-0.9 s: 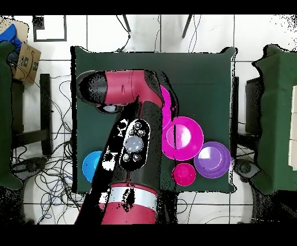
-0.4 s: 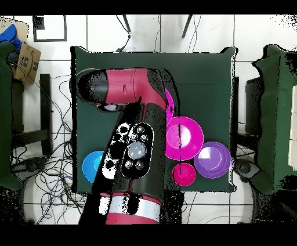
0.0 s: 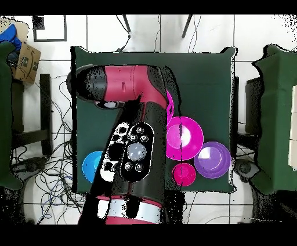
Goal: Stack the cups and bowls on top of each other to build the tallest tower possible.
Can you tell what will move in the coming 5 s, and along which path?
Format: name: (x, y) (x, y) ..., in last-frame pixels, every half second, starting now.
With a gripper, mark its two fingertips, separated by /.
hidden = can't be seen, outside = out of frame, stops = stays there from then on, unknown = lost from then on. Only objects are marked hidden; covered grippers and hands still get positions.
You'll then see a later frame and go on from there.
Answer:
large pink bowl: (148, 108) (148, 108) (148, 108) (148, 108) (148, 108) (148, 108) (148, 108) (148, 108) (148, 108) (150, 108) (156, 110)
gripper: (128, 90)/(138, 93) (126, 85)/(136, 88) (118, 78)/(129, 81) (99, 74)/(110, 78) (91, 73)/(101, 78) (94, 75)/(104, 80) (97, 81)/(106, 86) (102, 91)/(111, 96) (108, 96)/(117, 101) (118, 107)/(126, 112) (128, 122)/(136, 128)

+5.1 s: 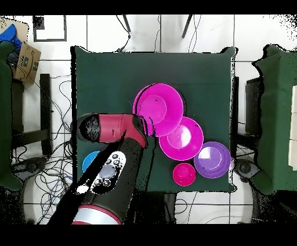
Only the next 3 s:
large pink bowl: (158, 110) (187, 85) (177, 70) (160, 69) (150, 75) stops
blue bowl: hidden (182, 88) (173, 93) stops
light blue cup: hidden (158, 108) (156, 114) (156, 115) (157, 112) hidden (156, 110)
gripper: (128, 124)/(135, 129) (121, 124)/(128, 129) (116, 123)/(123, 129) (119, 115)/(126, 122) (125, 109)/(132, 116) (126, 106)/(133, 113) (124, 109)/(131, 114)

